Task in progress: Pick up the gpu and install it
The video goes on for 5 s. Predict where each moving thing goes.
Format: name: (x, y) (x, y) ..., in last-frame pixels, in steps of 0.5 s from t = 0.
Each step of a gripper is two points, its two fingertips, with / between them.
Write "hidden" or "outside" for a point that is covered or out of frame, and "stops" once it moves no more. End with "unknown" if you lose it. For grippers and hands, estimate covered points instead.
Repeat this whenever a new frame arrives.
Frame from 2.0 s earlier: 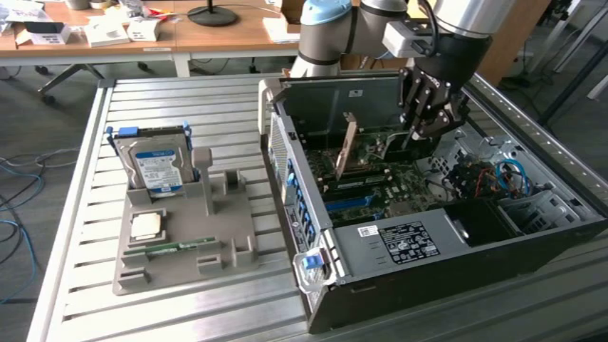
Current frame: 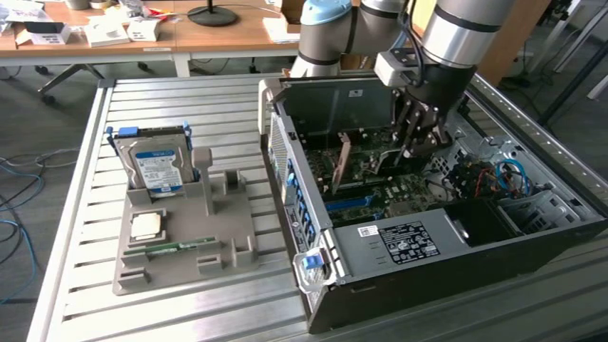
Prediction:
graphics card with metal bracket: (381, 164) (379, 168) (378, 170) (377, 171) (375, 170) (373, 169) (372, 169) (372, 170) (369, 171) (366, 172) (365, 175)
gripper: (397, 154)/(401, 162) (395, 158)/(399, 165) (394, 161)/(398, 168) (393, 161)/(398, 168) (393, 161)/(397, 168) (389, 159)/(393, 166) (388, 159)/(392, 166) (387, 160)/(391, 167) (384, 161)/(388, 168) (381, 163)/(385, 170) (379, 167)/(383, 174)

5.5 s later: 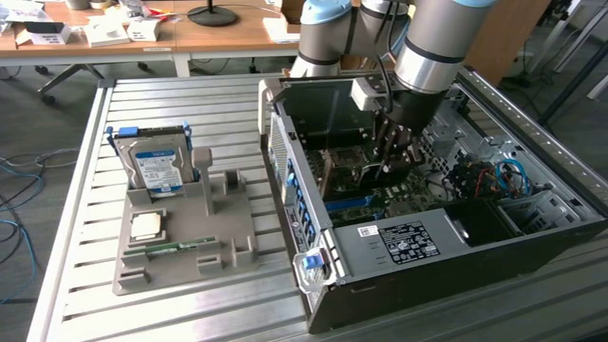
graphics card with metal bracket: (364, 178) (362, 179) (361, 180) (359, 181) (358, 182) (356, 183) stops
gripper: (379, 168)/(382, 175) (374, 169)/(378, 176) (373, 171)/(377, 178) (372, 172)/(376, 179) (370, 173)/(373, 180) (369, 174)/(372, 181) (366, 175)/(370, 182) stops

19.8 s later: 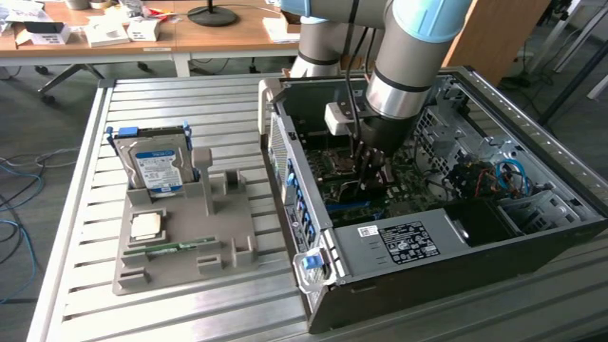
gripper: (358, 184)/(361, 191) (358, 184)/(361, 191) (357, 183)/(361, 192) (357, 182)/(362, 193) (358, 179)/(363, 189) (360, 172)/(365, 182) (363, 163)/(368, 174) (366, 155)/(371, 166) (368, 146)/(374, 157) (371, 140)/(377, 151) (371, 139)/(377, 150)

